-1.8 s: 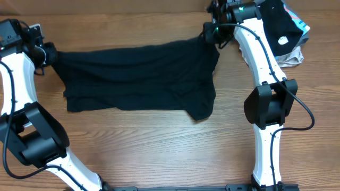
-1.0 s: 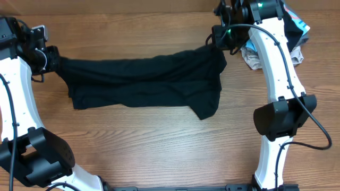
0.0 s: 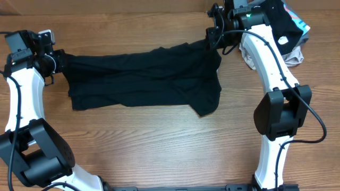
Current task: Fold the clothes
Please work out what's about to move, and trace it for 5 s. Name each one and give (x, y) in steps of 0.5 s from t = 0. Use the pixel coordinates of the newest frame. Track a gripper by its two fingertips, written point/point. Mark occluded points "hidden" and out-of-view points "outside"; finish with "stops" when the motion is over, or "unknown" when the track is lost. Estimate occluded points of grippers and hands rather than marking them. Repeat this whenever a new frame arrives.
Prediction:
black t-shirt: (150, 79) (155, 84) (158, 88) (159, 89) (159, 89) (159, 89) (159, 89) (148, 78) (143, 68) (151, 78) (151, 83)
robot's left gripper: (65, 60)/(65, 60) (69, 71)/(70, 71) (74, 99)/(74, 99) (74, 100)/(75, 100) (74, 99)/(74, 99) (73, 96)/(73, 96) (72, 95)/(72, 95) (62, 67)/(62, 67) (57, 34)/(57, 34) (69, 70)/(69, 70) (61, 80)/(61, 80)
robot's right gripper: (207, 44)/(207, 44) (212, 54)/(212, 54) (219, 90)/(220, 90) (217, 72)/(230, 74) (197, 60)/(211, 58) (188, 61)/(201, 56) (193, 58)/(194, 58) (204, 24)/(204, 24) (207, 14)/(207, 14) (212, 44)/(213, 44) (209, 57)/(209, 57)

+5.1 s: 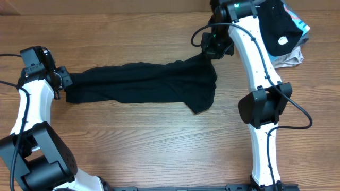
black t-shirt: (151, 83) (151, 84) (151, 84) (149, 84) (149, 84) (145, 85) (145, 85) (152, 85) (157, 85) stops
robot's left gripper: (61, 80)/(61, 80) (66, 87)/(66, 87) (60, 94)/(76, 87) (63, 85)/(86, 77) (62, 97)/(80, 89) (77, 90)/(77, 90) (59, 85)/(60, 85) (102, 70)/(103, 71) (140, 70)/(140, 70) (142, 74)/(154, 81) (122, 58)/(143, 65)
robot's right gripper: (208, 59)/(208, 59) (212, 84)/(212, 84) (211, 89)/(223, 90) (204, 70)/(229, 70) (204, 70)/(229, 69) (203, 71)/(226, 70) (199, 70)/(221, 70) (198, 68)/(220, 69) (197, 66)/(219, 66) (203, 63)/(224, 65) (195, 79)/(214, 82)

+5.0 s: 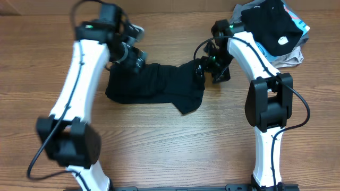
black t-shirt: (158, 85) (170, 83) (188, 80) (178, 77) (148, 78) (148, 79) (148, 79) (147, 80) (147, 80) (133, 89) (136, 87)
robot's left gripper: (122, 58)/(143, 65) (89, 55)/(115, 59) (77, 57)/(103, 60) (77, 57)/(103, 60) (78, 57)/(104, 59) (77, 54)/(105, 56) stops
robot's right gripper: (195, 79)/(214, 82) (194, 88)/(194, 88) (223, 75)/(223, 75) (189, 68)/(189, 68) (155, 71)/(155, 71) (126, 102)/(142, 95) (154, 64)/(170, 59) (143, 73)/(153, 67) (151, 73)/(151, 73) (126, 90)/(127, 90) (133, 75)/(146, 70)

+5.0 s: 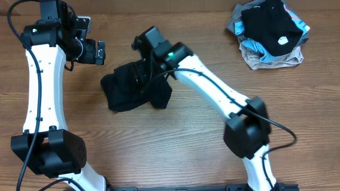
black t-shirt: (136, 87) (136, 87) (136, 87) (136, 87) (133, 85) (120, 80) (117, 79) (119, 81) stops
robot's left gripper: (77, 55)/(105, 56) (81, 56)/(108, 57) (108, 70)/(125, 78) (119, 64)/(132, 72) (124, 60)/(129, 63) (107, 51)/(107, 51) (84, 41)/(99, 45) (99, 71)/(114, 70) (117, 78)/(133, 76) (101, 77)/(121, 73) (100, 90)/(119, 85)
robot's right gripper: (133, 75)/(146, 70) (148, 73)/(164, 70) (149, 91)/(165, 91) (145, 95)/(159, 95) (149, 99)/(157, 98) (156, 100)/(156, 100) (151, 103)/(165, 103) (152, 86)/(172, 85) (183, 71)/(203, 72) stops

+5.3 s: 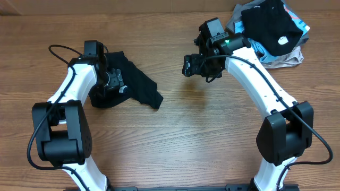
robot's left gripper: (101, 89)/(120, 83) (109, 81)/(117, 78) (108, 66)/(109, 66) (89, 71)/(97, 68) (98, 71)/(104, 69) (99, 71)/(105, 69) (104, 71)/(104, 71) (88, 68)/(91, 67) (86, 71)/(107, 65) (85, 71)/(107, 65) (74, 62)/(98, 58)

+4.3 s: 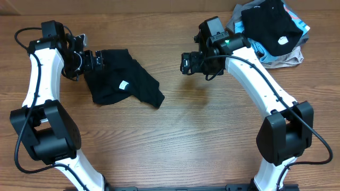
black t-shirt: (121, 78) (121, 78) (121, 78) (121, 78) (121, 78) (123, 77) (142, 75) (170, 72) stops
robot's left gripper: (85, 71)/(107, 65) (85, 70)/(106, 64) (71, 60)/(96, 57) (61, 66)/(84, 56) (37, 68)/(57, 51) (39, 69)/(59, 52) (47, 66)/(67, 50) (57, 59)/(78, 46) (54, 60)/(76, 47) (51, 62)/(74, 49) (50, 63)/(73, 49)
robot's right gripper: (182, 70)/(206, 70) (182, 70)/(206, 70) (182, 69)/(206, 69) (167, 61)/(190, 60) (124, 85)/(143, 79) (148, 85)/(168, 82) (173, 75)/(193, 77) (198, 59)/(220, 61) (154, 71)/(169, 72) (158, 72)/(168, 72) (162, 72)/(163, 72)

